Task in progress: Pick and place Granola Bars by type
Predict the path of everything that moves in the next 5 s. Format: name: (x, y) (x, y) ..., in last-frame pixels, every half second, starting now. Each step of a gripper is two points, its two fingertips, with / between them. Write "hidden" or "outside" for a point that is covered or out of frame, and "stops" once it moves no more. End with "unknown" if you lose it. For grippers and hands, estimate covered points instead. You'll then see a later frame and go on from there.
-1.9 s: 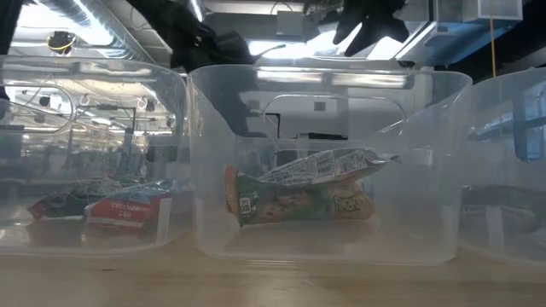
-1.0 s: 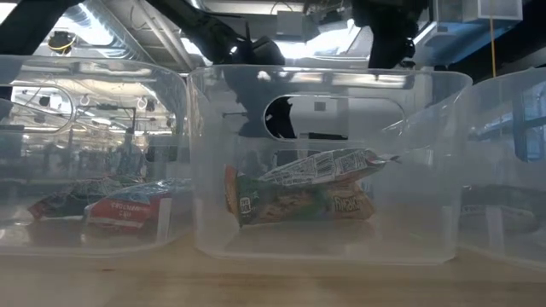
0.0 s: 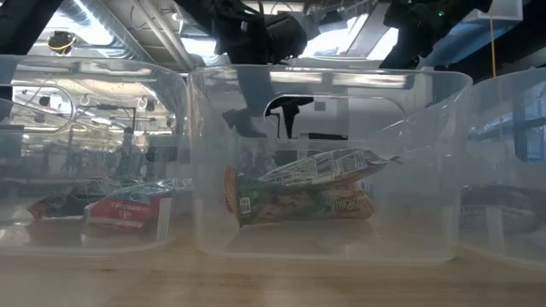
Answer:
red and green granola bar: hidden hidden hidden hidden hidden hidden (247, 89) (184, 64) (134, 98) (100, 145) (67, 171)
robot's left gripper: (266, 148)/(289, 140) (254, 178)/(278, 172) (240, 199)/(265, 194) (242, 199)/(268, 195) (246, 200)/(268, 197) (253, 183)/(261, 182) (257, 108)/(266, 104) (206, 84)/(219, 79) (155, 143)/(171, 139) (128, 176)/(146, 175) (108, 180)/(127, 180)
robot's right gripper: (379, 70)/(378, 77) (379, 69)/(377, 77) (379, 70)/(377, 77) (380, 70)/(378, 77) (381, 71)/(378, 78) (381, 71)/(378, 78) (379, 72)/(378, 79) (361, 78)/(362, 86) (357, 86)/(360, 95) stops

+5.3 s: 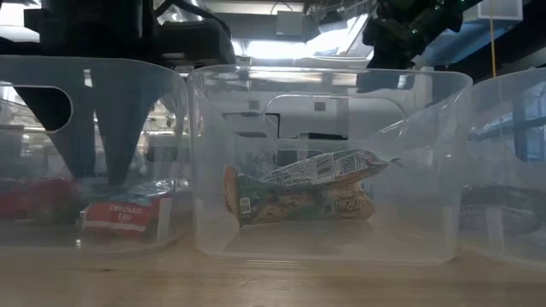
robot's left gripper: (88, 182)/(112, 181) (100, 180)/(123, 179) (157, 92)/(176, 85) (211, 42)/(221, 37) (206, 59)/(211, 58) (237, 101)/(240, 97) (238, 122)/(241, 118) stops
robot's right gripper: (357, 83)/(358, 92) (349, 102)/(344, 109) (334, 138)/(330, 140) (326, 133)/(323, 135) (314, 126)/(312, 130) (318, 163)/(314, 165) (307, 167)/(304, 166) (312, 176)/(307, 175) (315, 196)/(310, 195) (317, 195)/(316, 195) (318, 144)/(319, 146)

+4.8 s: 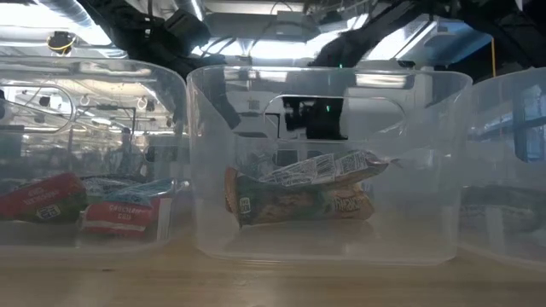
dark and yellow granola bar: hidden (324, 100) (374, 48) (444, 85) (510, 183) (511, 192) (513, 200) (514, 205) stops
robot's left gripper: (236, 125)/(239, 122) (236, 125)/(239, 122) (236, 125)/(239, 122) (236, 126)/(239, 123) (236, 126)/(239, 123) (236, 126)/(239, 122) (235, 128)/(242, 119) (264, 83)/(268, 71) (296, 128)/(306, 121) (295, 169)/(307, 166) (292, 178)/(304, 174)
robot's right gripper: (314, 173)/(314, 173) (329, 102)/(332, 104) (369, 59)/(376, 62) (435, 101)/(445, 102) (475, 164)/(487, 162) (477, 172)/(502, 166) (441, 57)/(464, 63) (412, 13)/(426, 21) (421, 65)/(434, 64) (430, 87)/(444, 84) (433, 83)/(445, 81)

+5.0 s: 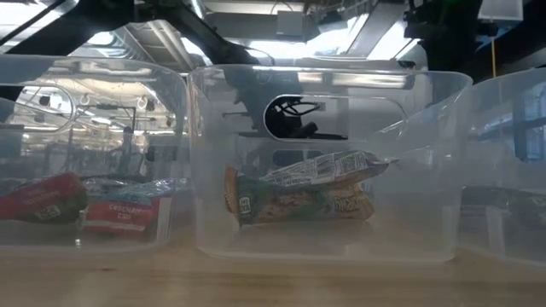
red and blue granola bar: hidden hidden hidden hidden hidden hidden hidden hidden (272, 88) (260, 12) hidden
robot's left gripper: (292, 178)/(304, 174) (294, 176)/(304, 173) (268, 85)/(275, 80) (228, 68)/(233, 60) (216, 86)/(222, 78) (216, 87)/(222, 79) (216, 87)/(222, 79) (217, 86)/(223, 77) (218, 61)/(223, 51) (228, 21)/(233, 9) (217, 8)/(223, 0)
robot's right gripper: (433, 83)/(445, 81) (430, 78)/(441, 77) (365, 68)/(364, 73) (320, 123)/(318, 122) (306, 164)/(301, 160) (301, 187)/(294, 180) (302, 197)/(295, 191) (295, 176)/(293, 174) (273, 76)/(272, 79) outside outside

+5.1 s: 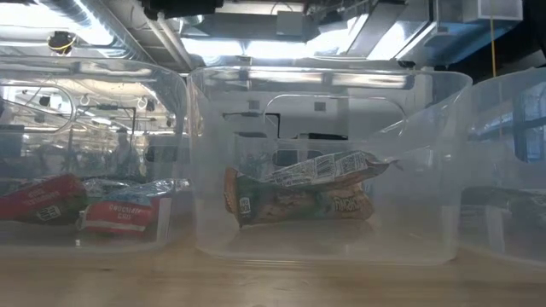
red and blue granola bar: hidden hidden hidden hidden hidden hidden hidden (180, 62) (151, 93) (125, 134) (133, 161)
robot's left gripper: (216, 8)/(222, 2) outside outside outside (207, 4)/(214, 1) (207, 21)/(214, 18) (227, 58)/(233, 51) (203, 107)/(213, 98) (138, 103)/(158, 93) (130, 143)/(151, 136) (125, 141)/(161, 127)
robot's right gripper: outside outside outside outside outside (282, 62)/(288, 66) (289, 107)/(292, 109) (288, 117)/(291, 117) stops

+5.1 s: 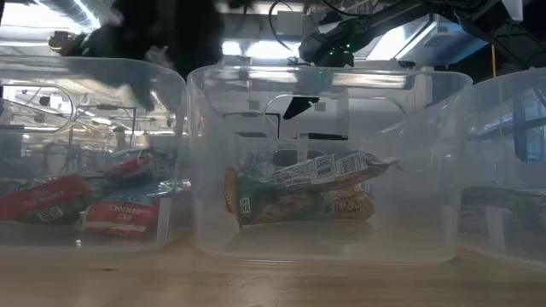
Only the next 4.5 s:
red and blue granola bar: (135, 166) (136, 167) (136, 168) (140, 170) (145, 172) stops
robot's left gripper: (145, 111)/(181, 91) (233, 92)/(244, 79) (260, 124)/(263, 118) (265, 166)/(266, 165) (263, 179)/(264, 180) (262, 157)/(263, 155) (258, 161)/(262, 160) (265, 160)/(273, 158) (262, 167)/(271, 164) (261, 185)/(268, 183)
robot's right gripper: (285, 115)/(288, 115) (303, 88)/(305, 90) (320, 67)/(326, 71) (324, 73)/(333, 76) stops

